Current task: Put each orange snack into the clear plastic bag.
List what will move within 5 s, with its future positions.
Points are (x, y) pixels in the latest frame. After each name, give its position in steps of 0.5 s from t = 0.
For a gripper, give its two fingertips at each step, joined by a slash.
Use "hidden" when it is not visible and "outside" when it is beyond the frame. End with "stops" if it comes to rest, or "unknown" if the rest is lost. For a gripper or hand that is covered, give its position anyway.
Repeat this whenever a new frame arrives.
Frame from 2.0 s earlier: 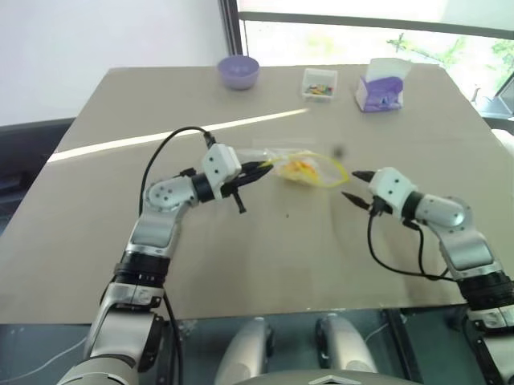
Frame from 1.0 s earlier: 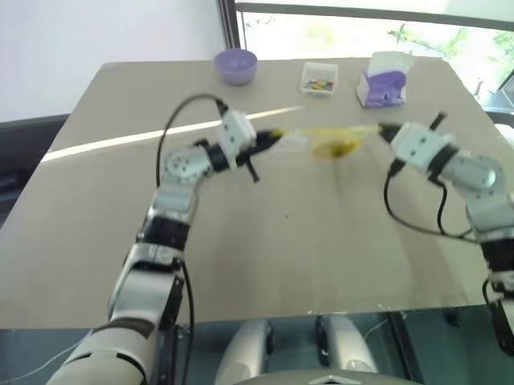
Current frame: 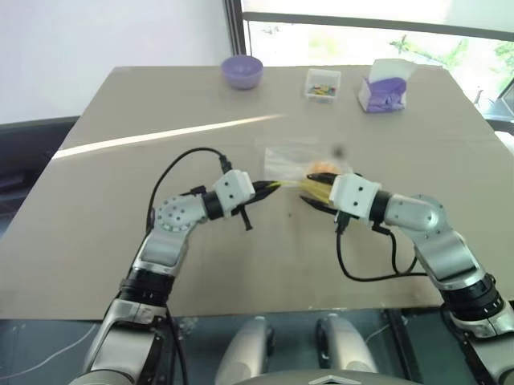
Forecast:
right gripper: (307, 176)/(300, 197) (299, 174)/(294, 190) (292, 172)/(289, 184) (291, 172)/(288, 183) (292, 174)/(290, 184) (293, 172)/(290, 182) (292, 172)/(289, 182) stops

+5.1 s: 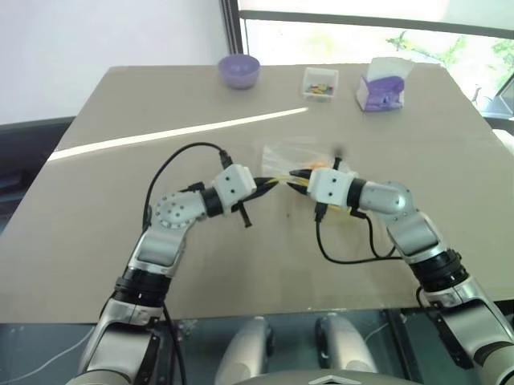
clear plastic bag with yellow zipper: (314, 176) (313, 177) (314, 178) (320, 180) (320, 180) (320, 180) (320, 180) (318, 177) (332, 184) (330, 180) (322, 178)
round orange snack: (323, 177) (322, 178) (322, 179) (326, 182) (325, 183) (325, 183) (325, 183) (324, 181) (341, 183) (337, 180) (328, 179)
left gripper: (277, 179)/(279, 182) (277, 179)/(279, 182) (281, 178)/(282, 181) (288, 174)/(289, 177) (288, 174)/(289, 177) (287, 176)/(288, 179) (286, 176)/(287, 179) (284, 171)/(284, 174) (263, 159)/(263, 161) (276, 161)/(284, 172) (284, 161)/(295, 188)
right gripper: (288, 172)/(286, 183) (286, 173)/(283, 184) (292, 156)/(288, 167) (304, 109)/(299, 120) (293, 165)/(291, 176) (298, 169)/(296, 180) (297, 171)/(296, 178) (295, 171)/(294, 177) (328, 179)/(328, 184) (316, 176)/(316, 181) (307, 177)/(306, 184)

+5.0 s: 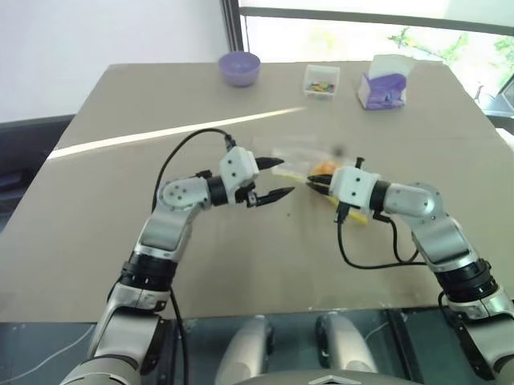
clear plastic bag with yellow zipper: (322, 178) (321, 179) (320, 180) (321, 180) (318, 176) (316, 174) (315, 172) (309, 172) (307, 173) (309, 167) (321, 141)
round orange snack: (328, 179) (327, 179) (327, 180) (329, 181) (330, 178) (330, 176) (328, 175) (321, 176) (316, 176) (318, 171) (327, 145)
left gripper: (284, 161)/(295, 188) (288, 169)/(292, 181) (290, 175)/(291, 178) (291, 178)/(291, 181) (289, 179)/(290, 182) (288, 180)/(288, 184) (285, 179)/(285, 183) (275, 174)/(276, 177) (273, 171)/(274, 175) (276, 163)/(278, 167) (284, 131)/(286, 134)
right gripper: (307, 177)/(306, 184) (304, 178)/(302, 184) (304, 177)/(303, 184) (315, 182)/(314, 187) (337, 184)/(335, 190) (351, 187)/(349, 193) (365, 190)/(363, 197) (379, 194)/(373, 209) (355, 197)/(348, 214) (341, 193)/(339, 197) (360, 157)/(358, 160)

